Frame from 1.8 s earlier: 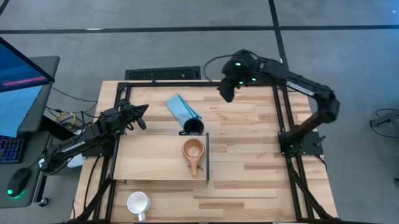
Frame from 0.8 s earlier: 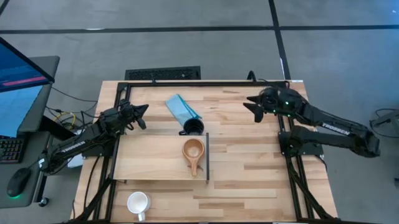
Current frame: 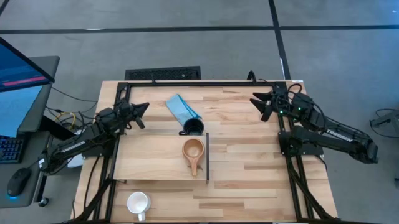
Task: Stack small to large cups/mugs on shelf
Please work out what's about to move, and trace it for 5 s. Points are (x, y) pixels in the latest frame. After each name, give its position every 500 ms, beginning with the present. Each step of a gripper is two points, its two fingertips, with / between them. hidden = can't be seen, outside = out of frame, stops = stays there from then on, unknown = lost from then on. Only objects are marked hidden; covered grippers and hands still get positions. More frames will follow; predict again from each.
robot's left gripper: (150, 104)/(150, 104) (148, 100)/(149, 101) (148, 100)/(150, 104) (148, 99)/(150, 104) (150, 103)/(152, 108) (158, 100)/(160, 106) (169, 96)/(171, 101) (181, 94)/(183, 100) (193, 103)/(193, 110) (193, 110)/(192, 116) (195, 114)/(194, 120)

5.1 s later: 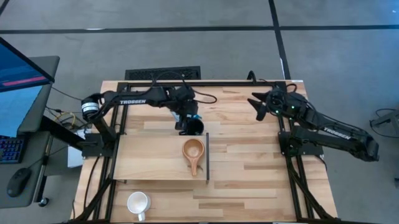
dark blue mug: (193, 128) (193, 128) (193, 128) (192, 128) (191, 128) (192, 128) (192, 128) (189, 121) (184, 112) (181, 104) (179, 99)
robot's left gripper: (195, 114)/(194, 120) (196, 117)/(195, 123) (196, 118)/(195, 124) (197, 120)/(196, 125) (197, 118)/(196, 124) (196, 119)/(196, 123) (196, 121)/(195, 121) (191, 115)/(191, 115) (185, 104)/(185, 104) (178, 94)/(178, 95) (172, 84)/(172, 85)

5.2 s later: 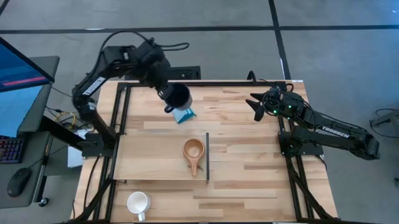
dark blue mug: (178, 97) (163, 115) (165, 136) (166, 140) (167, 150) (167, 155) (166, 155) (165, 156) (164, 156) stops
robot's left gripper: (170, 87)/(170, 87) (154, 107)/(154, 107) (155, 127)/(156, 127) (155, 130)/(155, 131) (157, 146)/(157, 146) (154, 152)/(154, 152) (153, 154)/(153, 154) (153, 153)/(153, 153) (150, 151)/(150, 151) stops
robot's right gripper: (245, 100)/(250, 94) (245, 100)/(250, 94) (245, 100)/(250, 95) (245, 101)/(249, 96) (244, 106)/(247, 100) (243, 108)/(246, 102) stops

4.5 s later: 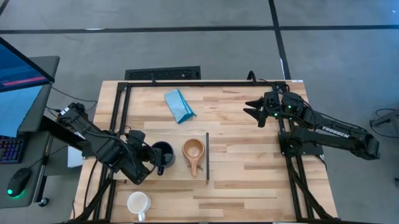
robot's left gripper: (149, 152)/(149, 152) (148, 152)/(149, 152) (150, 148)/(150, 148) (147, 148)/(152, 149) (147, 148)/(153, 149) (147, 144)/(153, 146) (148, 140)/(152, 144) (138, 162)/(139, 168) (131, 178)/(131, 185) (134, 193)/(133, 200) (134, 193)/(135, 199)

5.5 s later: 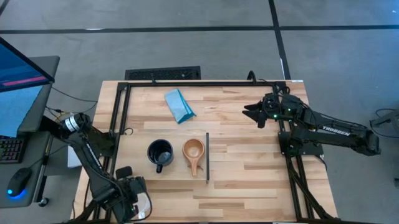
white mug: (139, 204) (139, 204) (139, 204) (139, 204) (139, 204) (139, 204) (138, 204) (137, 205) (132, 188) (126, 167) (130, 156)
robot's left gripper: (135, 188)/(136, 195) (137, 189)/(138, 196) (135, 191)/(136, 197) (136, 190)/(137, 197) (136, 190)/(138, 197) (137, 193)/(137, 196) (137, 195)/(137, 195) (133, 193)/(133, 193) (128, 176)/(128, 176) (122, 155)/(122, 155) (127, 143)/(127, 143)

